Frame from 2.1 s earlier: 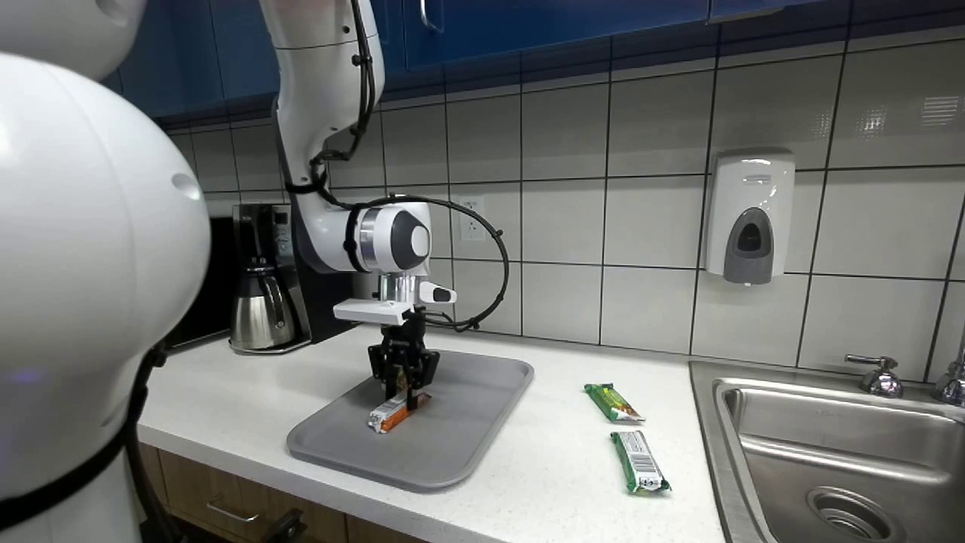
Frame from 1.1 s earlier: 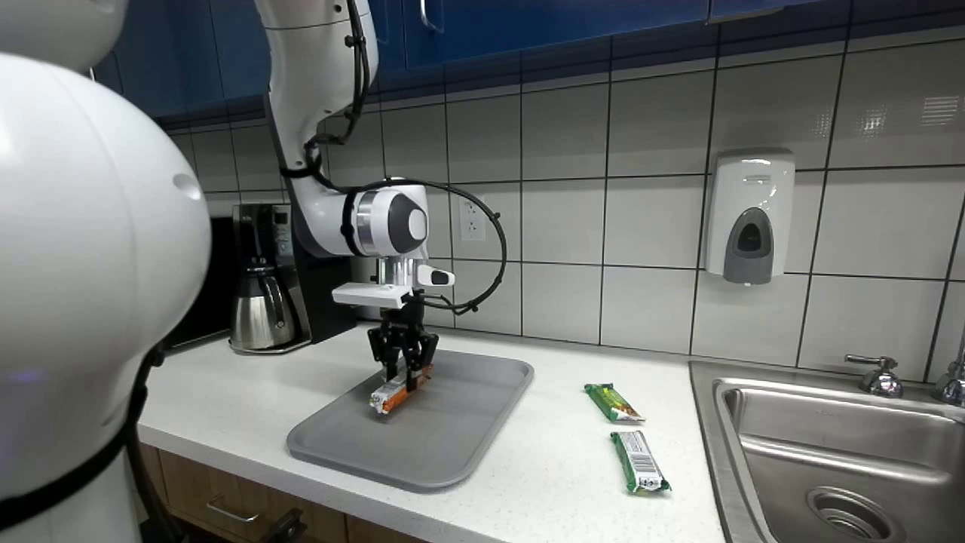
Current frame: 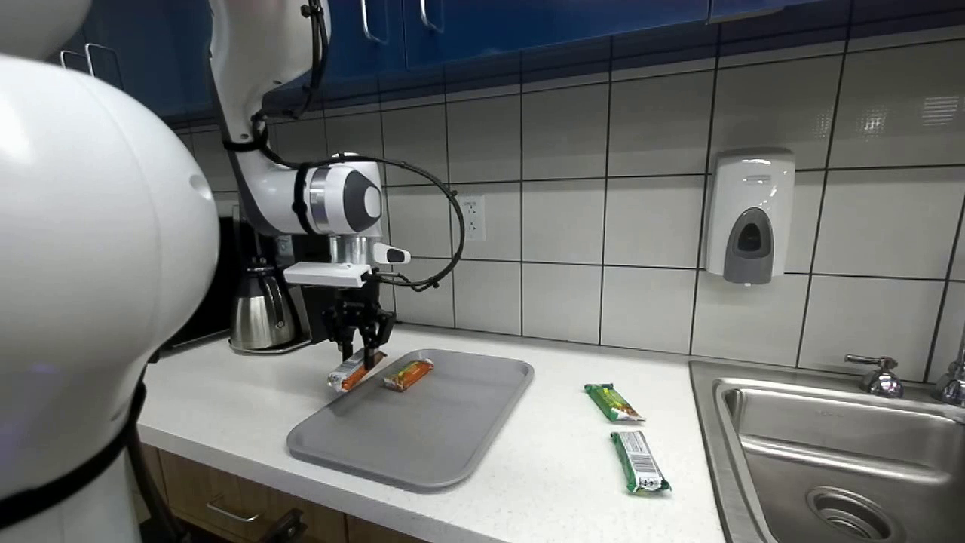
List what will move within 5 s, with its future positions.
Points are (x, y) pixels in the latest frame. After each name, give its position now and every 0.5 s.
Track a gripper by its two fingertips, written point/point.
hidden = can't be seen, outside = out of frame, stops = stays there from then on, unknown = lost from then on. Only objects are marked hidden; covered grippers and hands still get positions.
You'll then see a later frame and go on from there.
orange and silver snack bar: (357, 370) (325, 369) (299, 368) (284, 374) (281, 383) (278, 392) stops
gripper: (370, 367)/(350, 365) (340, 366)/(320, 365) (313, 365)/(292, 364) (299, 371)/(278, 370) (295, 379)/(275, 378) (292, 387)/(272, 386) (297, 384)/(264, 382) (309, 374)/(268, 371) (326, 364)/(287, 361) (348, 358)/(309, 357) (375, 358)/(336, 359)

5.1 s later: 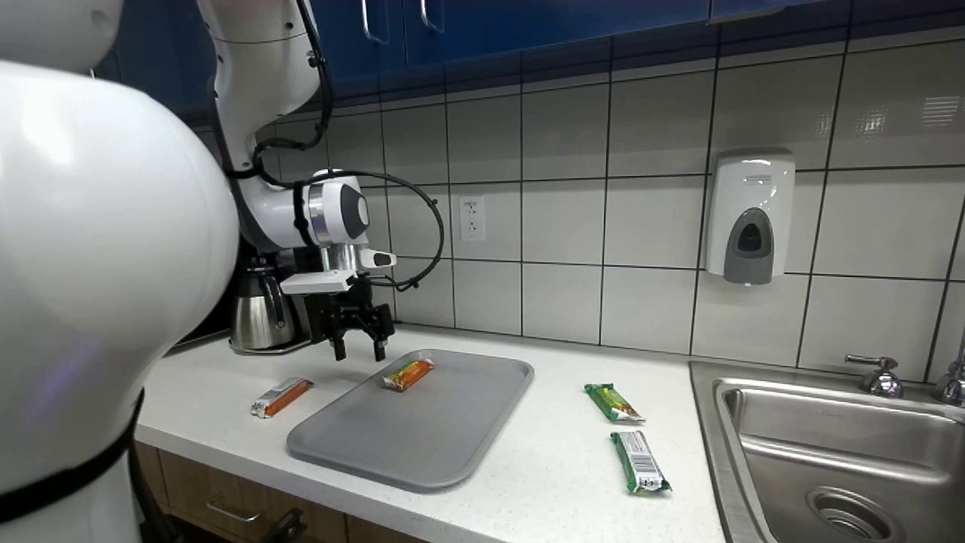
orange and yellow snack bar: (407, 374) (407, 374) (407, 374) (407, 374) (407, 374) (407, 374) (411, 374) (415, 373) (416, 371) (404, 362) (392, 353)
gripper: (381, 359)/(343, 359) (400, 359)/(363, 358) (410, 363)/(374, 361) (411, 371)/(376, 367) (416, 372)/(382, 368) (421, 373)/(388, 369) (423, 378)/(400, 374) (419, 378)/(405, 376) (420, 374)/(406, 372) (417, 363)/(403, 361) (399, 355)/(385, 353)

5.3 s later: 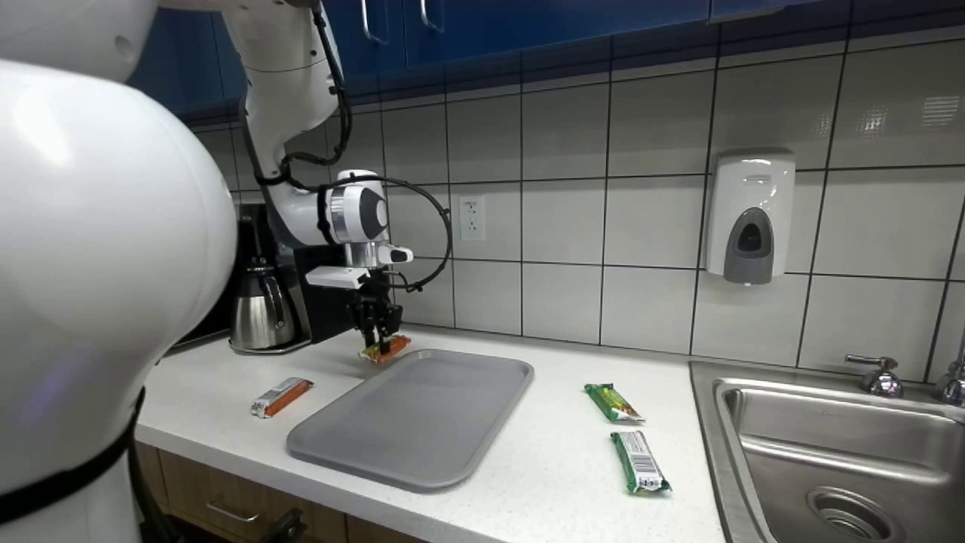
orange and yellow snack bar: (386, 348) (367, 347) (356, 353) (351, 364) stops
gripper: (386, 352)/(372, 350) (368, 350)/(354, 348) (357, 356)/(343, 354) (354, 362)/(337, 360) (359, 356)/(328, 352) (359, 353)/(327, 348) (368, 351)/(336, 346) (377, 345)/(345, 340) (379, 333)/(346, 328) (383, 320)/(349, 315) (384, 310)/(348, 306)

